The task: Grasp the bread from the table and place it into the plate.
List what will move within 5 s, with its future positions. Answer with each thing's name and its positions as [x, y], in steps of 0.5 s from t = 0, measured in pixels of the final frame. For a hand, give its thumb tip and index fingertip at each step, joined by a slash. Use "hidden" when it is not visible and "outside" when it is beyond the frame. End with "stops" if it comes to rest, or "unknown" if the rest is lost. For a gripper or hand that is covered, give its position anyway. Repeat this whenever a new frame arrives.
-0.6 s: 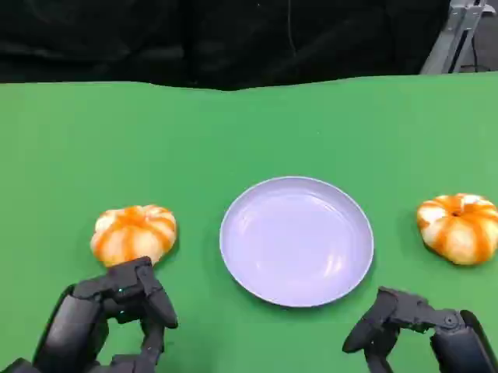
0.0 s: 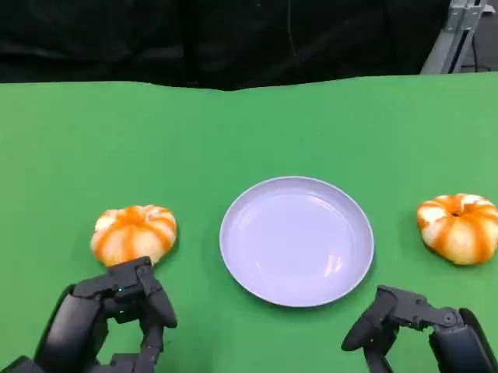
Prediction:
orange striped bread: [134, 238] [134, 238] [134, 238] [141, 233] [158, 221] [198, 188] [267, 200] [308, 232] [300, 249] stops
left robot hand: [149, 315]/[174, 326] [147, 299]/[165, 281] [145, 283]/[156, 237] [151, 265]/[159, 209] [170, 245]/[180, 207] [207, 216]/[217, 179] [270, 230]/[289, 189] [300, 257]/[333, 200] [290, 252]/[316, 169] [251, 246]/[272, 173] [189, 276]/[215, 255]
right robot hand: [370, 348]/[343, 348] [366, 348]/[340, 348] [363, 348]/[336, 348] [360, 348]/[333, 349] stops

